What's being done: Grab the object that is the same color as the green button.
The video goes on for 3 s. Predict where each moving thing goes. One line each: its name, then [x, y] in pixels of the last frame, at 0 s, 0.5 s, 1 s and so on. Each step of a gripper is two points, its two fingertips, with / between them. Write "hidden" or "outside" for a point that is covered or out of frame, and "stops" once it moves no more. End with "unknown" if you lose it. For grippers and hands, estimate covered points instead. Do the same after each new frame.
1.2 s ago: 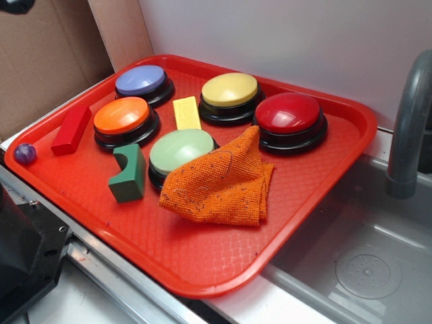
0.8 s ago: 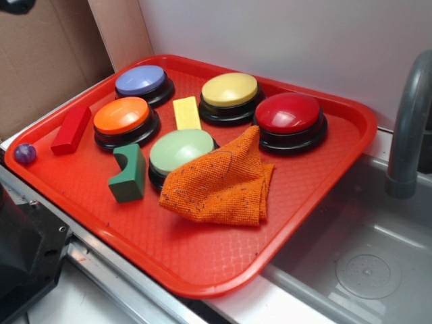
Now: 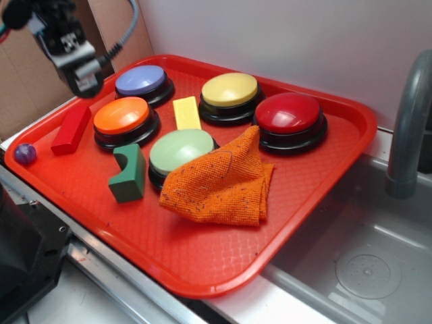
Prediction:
robot's right gripper: [75, 68]/[99, 94] [104, 116]/[133, 145] [116, 158]/[147, 186] [122, 178]/[153, 203] [124, 186]/[143, 201] [112, 160]/[128, 168] [81, 98]/[98, 102]

